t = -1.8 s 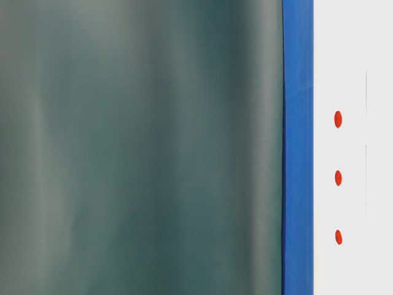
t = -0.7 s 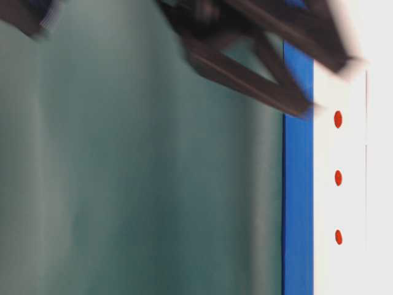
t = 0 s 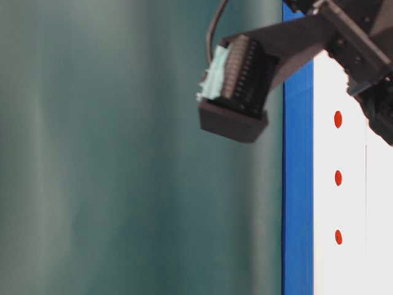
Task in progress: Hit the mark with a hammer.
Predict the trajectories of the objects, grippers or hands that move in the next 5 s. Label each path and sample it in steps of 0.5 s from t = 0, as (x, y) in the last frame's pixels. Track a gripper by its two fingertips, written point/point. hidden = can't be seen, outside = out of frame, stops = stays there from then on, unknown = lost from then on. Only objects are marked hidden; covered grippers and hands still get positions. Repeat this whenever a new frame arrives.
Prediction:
wooden mallet: hidden hidden hidden (274, 227) (258, 211) (222, 198) (182, 198) (156, 200) stops
right gripper: (392, 172)/(392, 184) (392, 178)/(392, 184) (352, 195)/(348, 198) (311, 211)/(303, 212) (276, 211)/(268, 212) (239, 201)/(222, 199) (199, 198)/(173, 196) (174, 201)/(145, 200) stops

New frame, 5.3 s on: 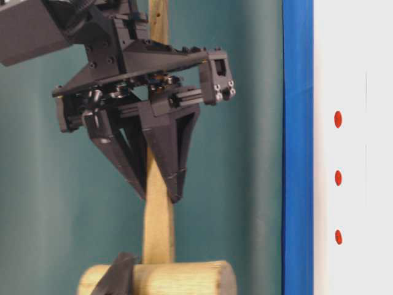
wooden mallet: (158, 200) (148, 197) (154, 197) (159, 197) (163, 200) (167, 205) (170, 210) (171, 212) (189, 210) (202, 197) (201, 191)
right gripper: (176, 200)/(146, 199) (166, 197)/(136, 196) (172, 193)/(132, 196) (178, 190)/(128, 196) (185, 182)/(139, 189) (191, 172)/(161, 177) (198, 162)/(184, 166) (201, 158)/(192, 162) (210, 153)/(202, 156) (219, 129)/(211, 133) (220, 124)/(212, 128)
left gripper: (129, 254)/(175, 265) (144, 240)/(168, 236) (149, 241)/(171, 238) (155, 242)/(174, 241) (160, 251)/(170, 250) (165, 266)/(162, 265) (171, 280)/(154, 280) (173, 286)/(151, 286) (166, 271)/(154, 277) outside outside

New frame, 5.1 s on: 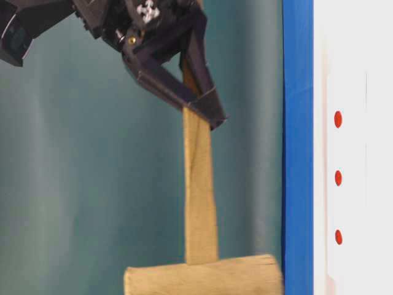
wooden mallet: (201, 191) (191, 183) (266, 171) (250, 159) (260, 135) (283, 107) (227, 94) (202, 67) (271, 64) (215, 84) (187, 141)
right gripper: (220, 124)/(212, 128) (210, 127)/(204, 130) (291, 112)/(284, 115) (267, 102)/(260, 105) (283, 74)/(275, 78) (316, 42)/(308, 46) (248, 28)/(241, 31) outside outside (209, 18)/(201, 23) (210, 72)/(203, 76)

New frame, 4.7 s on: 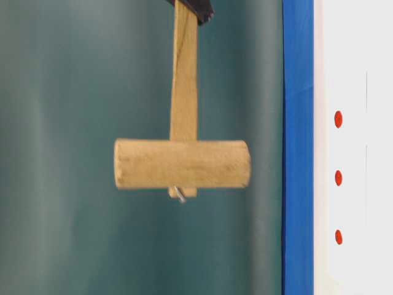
wooden mallet: (184, 95) (189, 166) (190, 210) (189, 212) (189, 212) (192, 212) (201, 215) (208, 219) (205, 224) (182, 218) (185, 218)
right gripper: (209, 18)/(201, 23) (211, 102)/(203, 106) (212, 154)/(204, 157) (211, 156)/(203, 160) (211, 156)/(203, 160) (211, 156)/(201, 160) (210, 158)/(193, 161) (210, 160)/(186, 162) (216, 162)/(189, 164) (253, 168)/(219, 171) (246, 169)/(228, 173)
left gripper: outside outside outside outside (199, 269)/(175, 261) (206, 269)/(179, 271) (199, 269)/(192, 274) (191, 268)/(203, 274) (173, 259)/(210, 269) (146, 252)/(191, 261) (149, 253)/(193, 262)

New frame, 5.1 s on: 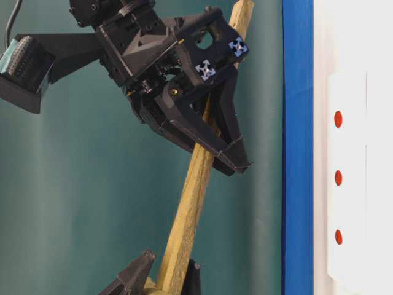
wooden mallet: (185, 218) (200, 221) (205, 213) (206, 180) (220, 187) (288, 199) (362, 198) hidden hidden hidden hidden
right gripper: (244, 169)/(230, 173) (251, 167)/(236, 172) (252, 154)/(238, 160) (247, 116)/(234, 122) (263, 106)/(252, 112) (349, 86)/(331, 97) (382, 86)/(377, 95) (392, 97)/(392, 107) (392, 106)/(392, 119) (392, 108)/(392, 129) (371, 104)/(355, 129)
left gripper: (150, 253)/(194, 262) (154, 254)/(210, 269) (145, 278)/(201, 293) outside outside outside outside outside outside outside outside

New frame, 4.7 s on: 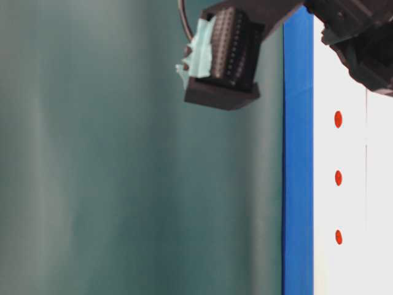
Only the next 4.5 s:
right gripper: (392, 108)/(392, 135) (351, 100)/(320, 123) (295, 91)/(262, 109) (231, 80)/(214, 94) outside outside outside outside outside outside

